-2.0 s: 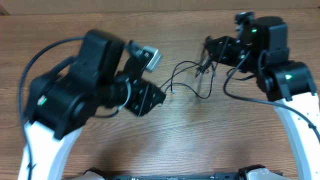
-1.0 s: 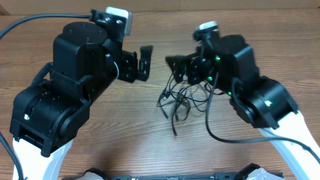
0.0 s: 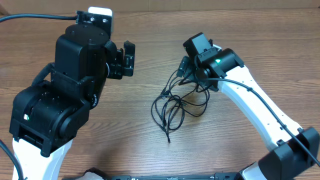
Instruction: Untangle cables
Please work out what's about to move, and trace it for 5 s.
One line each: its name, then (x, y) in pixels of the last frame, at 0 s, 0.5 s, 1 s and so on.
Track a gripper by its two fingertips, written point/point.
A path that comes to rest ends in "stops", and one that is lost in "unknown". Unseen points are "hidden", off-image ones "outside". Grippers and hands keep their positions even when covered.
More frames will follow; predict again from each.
black cable 1: (180, 104) (179, 104) (186, 96) (195, 86) (223, 78) (279, 73) (290, 69) stops
black cable 2: (178, 104) (178, 104) (179, 104) (182, 105) (184, 109) (186, 118) stops
black cable 3: (180, 105) (180, 105) (182, 105) (185, 106) (187, 109) (190, 117) stops
robot's left gripper: (86, 39)/(127, 44) (89, 49)/(128, 55) (88, 55)/(126, 62) (81, 56)/(119, 64) (67, 61)/(107, 64) (74, 68)/(113, 73) (75, 63)/(115, 67) (69, 59)/(109, 62) (82, 53)/(119, 58) (88, 55)/(122, 63) (87, 53)/(121, 62)
robot's right gripper: (184, 71)/(209, 82) (185, 90)/(203, 101) (190, 93)/(190, 93) (182, 20)/(182, 20) outside outside outside outside (286, 31)/(307, 47) (273, 44)/(294, 54) (270, 46)/(289, 54)

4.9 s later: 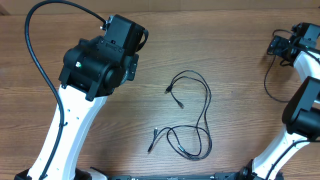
black cable 1: (290, 67) (289, 68) (289, 69) (311, 71) (298, 50) hidden (317, 84) (312, 80) (308, 78) stops
robot's left gripper: (88, 53)/(122, 61) (84, 54)/(118, 62) (84, 53)/(118, 61) (87, 41)/(122, 50) (88, 37)/(122, 48) (83, 31)/(118, 40) (83, 33)/(118, 43) (84, 37)/(118, 46) (86, 38)/(120, 48) (90, 45)/(121, 55) (89, 47)/(121, 58)
robot's right gripper: (272, 44)/(292, 52) (276, 55)/(276, 55) (290, 32)/(290, 32) outside outside outside outside outside outside outside outside

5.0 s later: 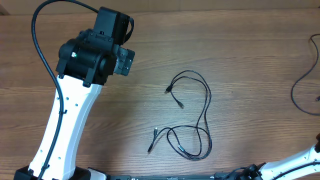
black cable 1: (308, 78) (307, 70) (302, 39) (298, 33) (295, 37) (293, 40) stops
robot's left gripper: (89, 47)/(121, 58) (89, 48)/(120, 60) (90, 44)/(121, 57) (91, 39)/(122, 52) (91, 38)/(122, 52) (92, 36)/(123, 48) (92, 36)/(123, 48) (94, 36)/(125, 48) (97, 36)/(128, 48) (97, 39)/(128, 51) (97, 40)/(128, 52)
robot's right gripper: outside outside outside (319, 33)/(319, 33) (303, 40)/(315, 56) (293, 17)/(309, 35) (205, 59)/(228, 62) (201, 92)/(215, 88) (189, 89)/(201, 83) (188, 83)/(199, 76) (188, 90)/(196, 85)

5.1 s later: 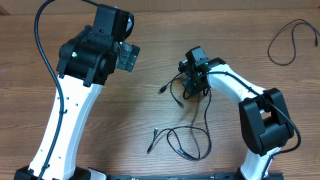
black cable 2: (182, 120) (184, 107) (210, 39) hidden (309, 59) (307, 75) (279, 46) (285, 48) (300, 56) (299, 63) (296, 68)
black cable 3: (190, 119) (191, 112) (192, 109) stops
robot's left gripper: (97, 40)/(128, 52) (98, 40)/(129, 53) (100, 40)/(131, 52) (103, 40)/(133, 53) (107, 44)/(135, 57) (107, 44)/(135, 56) (107, 44)/(135, 56) (110, 42)/(138, 54) stops
robot's right gripper: (191, 89)/(192, 88) (191, 53)/(191, 53) outside outside outside outside outside outside outside outside outside

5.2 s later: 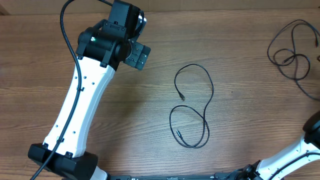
robot's left gripper: (113, 43)/(140, 55) (113, 42)/(140, 55) (113, 42)/(140, 54) (113, 43)/(140, 55) (115, 42)/(143, 54) (116, 43)/(143, 55) (118, 47)/(144, 59) (155, 40)/(176, 54) (155, 44)/(175, 55) (151, 35)/(172, 47) (150, 39)/(167, 49)
robot's right gripper: outside (288, 37)/(302, 49) (207, 66)/(219, 62) (202, 89)/(202, 89) (197, 72)/(208, 67) (202, 78)/(202, 78) (199, 45)/(212, 40) (204, 48)/(221, 42) (202, 57)/(218, 50) (197, 83)/(212, 76) (203, 76)/(203, 76)

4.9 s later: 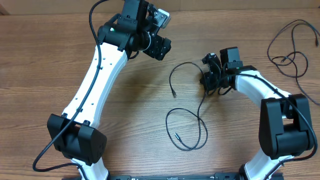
black cable 3: (189, 109) (208, 61) (259, 46) (285, 73) (285, 105) hidden hidden (301, 107) (294, 105) (289, 99) (289, 99)
robot's left gripper: (151, 38)/(169, 48) (147, 40)/(165, 50) (147, 41)/(165, 52) (147, 41)/(165, 52) (147, 42)/(164, 53) (144, 43)/(162, 54) (144, 45)/(160, 56) (145, 46)/(160, 56) (144, 46)/(160, 56) (145, 45)/(160, 54) (147, 42)/(160, 51)
robot's right gripper: (202, 81)/(202, 81) outside outside outside outside outside outside outside (301, 46)/(310, 54) (233, 24)/(250, 18) outside

